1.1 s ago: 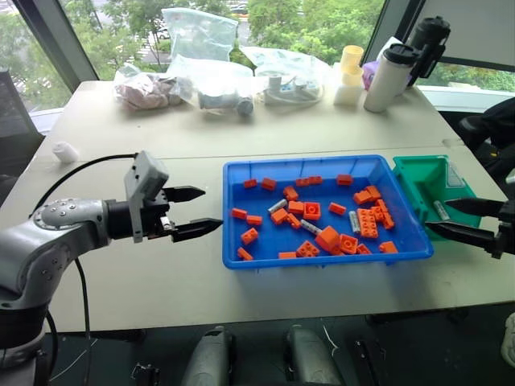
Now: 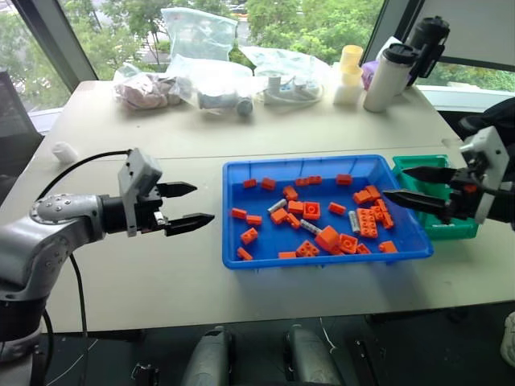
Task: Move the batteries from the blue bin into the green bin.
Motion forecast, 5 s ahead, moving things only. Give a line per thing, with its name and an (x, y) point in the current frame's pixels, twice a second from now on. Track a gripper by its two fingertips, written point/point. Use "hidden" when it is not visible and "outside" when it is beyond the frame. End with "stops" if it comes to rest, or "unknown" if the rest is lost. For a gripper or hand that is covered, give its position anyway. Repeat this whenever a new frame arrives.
grey battery: (277, 207) (277, 207) (277, 207) (275, 202) (279, 179) (419, 118) (454, 165) (446, 164) hidden hidden hidden
left gripper: (198, 188)/(215, 216) (209, 193)/(223, 226) (219, 195)/(232, 231) (220, 193)/(233, 228) (219, 191)/(233, 226) (244, 158)/(258, 193) (264, 165)/(274, 201) (258, 172)/(267, 210) (246, 193)/(252, 232) (250, 195)/(258, 234) (252, 192)/(262, 230)
right gripper: (402, 170)/(382, 192) (327, 167)/(313, 195) (278, 176)/(269, 211) (275, 192)/(273, 214) (271, 177)/(272, 184) (416, 109)/(408, 113) (450, 158)/(444, 161) (421, 163)/(412, 170) (332, 195)/(318, 222) (313, 212)/(300, 240) (307, 215)/(300, 230)

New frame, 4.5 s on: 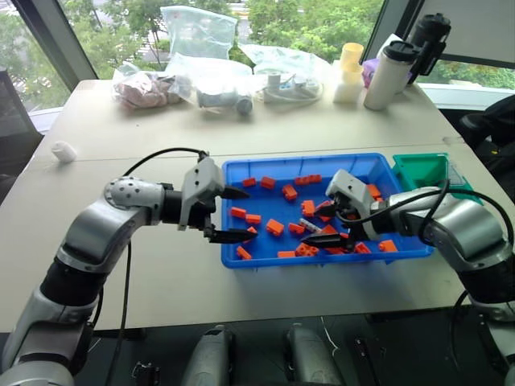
grey battery: (310, 227) (309, 223) (322, 214) (392, 186) (434, 177) (422, 199) hidden (422, 199) stops
grey battery: hidden hidden (354, 221) (354, 221) (354, 221) (354, 221) (354, 221) (353, 222) (368, 214) (412, 191) (448, 175)
left gripper: (250, 195)/(258, 234) (252, 192)/(262, 230) (257, 187)/(268, 225) (274, 173)/(284, 211) (279, 165)/(288, 203) (265, 174)/(274, 212) (257, 180)/(266, 220) (257, 180)/(266, 219) (260, 176)/(270, 215) (270, 168)/(282, 208) (285, 168)/(295, 207)
right gripper: (313, 212)/(300, 240) (307, 215)/(300, 230) (316, 211)/(313, 217) (388, 183)/(384, 187) (434, 162)/(424, 168) (422, 150)/(393, 164) (367, 204)/(349, 222) (353, 213)/(342, 227) (364, 208)/(358, 215) (408, 184)/(403, 189) (446, 166)/(440, 170)

